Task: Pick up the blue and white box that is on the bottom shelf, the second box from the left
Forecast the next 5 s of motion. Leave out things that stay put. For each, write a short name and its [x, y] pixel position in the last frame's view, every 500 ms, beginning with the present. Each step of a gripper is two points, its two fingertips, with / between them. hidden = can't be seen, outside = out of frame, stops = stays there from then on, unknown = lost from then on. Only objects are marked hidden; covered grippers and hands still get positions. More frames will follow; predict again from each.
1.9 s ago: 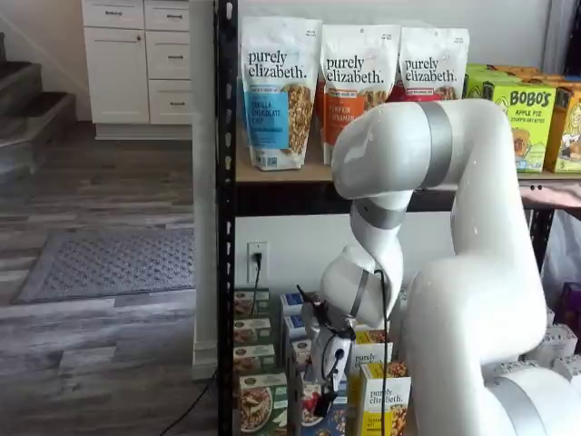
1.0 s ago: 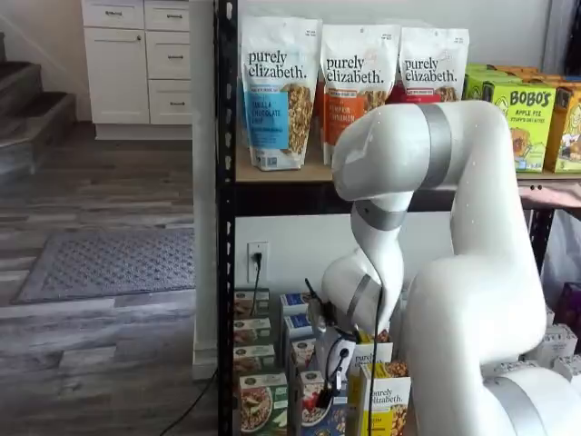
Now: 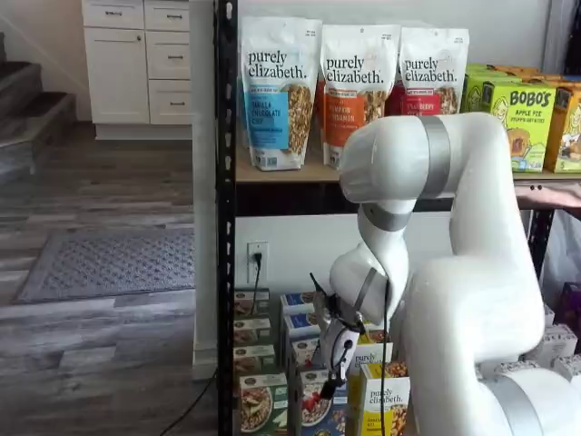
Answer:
robot gripper: [326, 398]/[314, 366] [326, 396]/[314, 364] [327, 395]/[316, 364] [328, 394]/[317, 364] [328, 393]/[318, 364] [328, 396]/[318, 367] [327, 399]/[319, 373] [326, 401]/[320, 382] [325, 403]/[321, 391] stops

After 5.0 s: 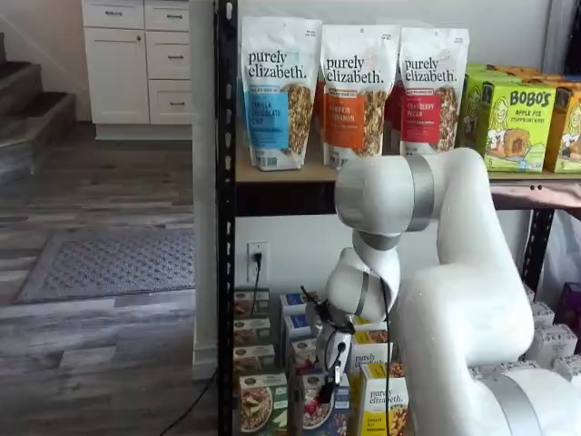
blue and white oatmeal box: [323, 420] [323, 420] [323, 420] [324, 420] [325, 423] [326, 427] [327, 432] [331, 434] [338, 431] [346, 419] [355, 408]
robot gripper: [324, 402]/[321, 393] [324, 402]/[321, 393] [323, 401]/[321, 392] [323, 401]/[321, 392] [323, 404]/[322, 395] [324, 411]/[322, 401] [325, 417]/[323, 407] [329, 419]/[327, 409] [336, 413]/[333, 403] [344, 398]/[341, 389] [353, 385]/[350, 377]

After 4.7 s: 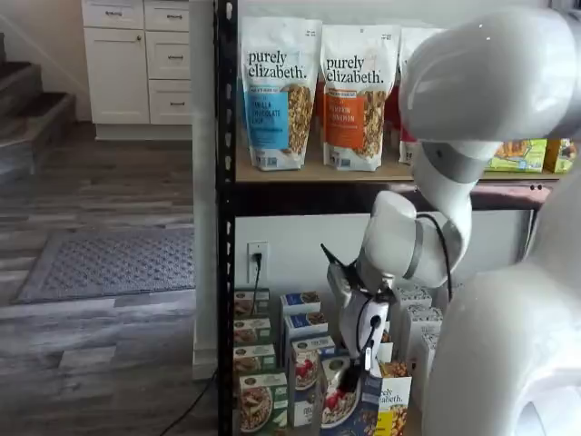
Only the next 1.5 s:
blue and white oatmeal box: [350, 412] [359, 405] [370, 399] [377, 389]
robot gripper: [347, 391]/[344, 382] [357, 381]/[353, 373] [368, 372]/[364, 364] [374, 358]/[370, 351]

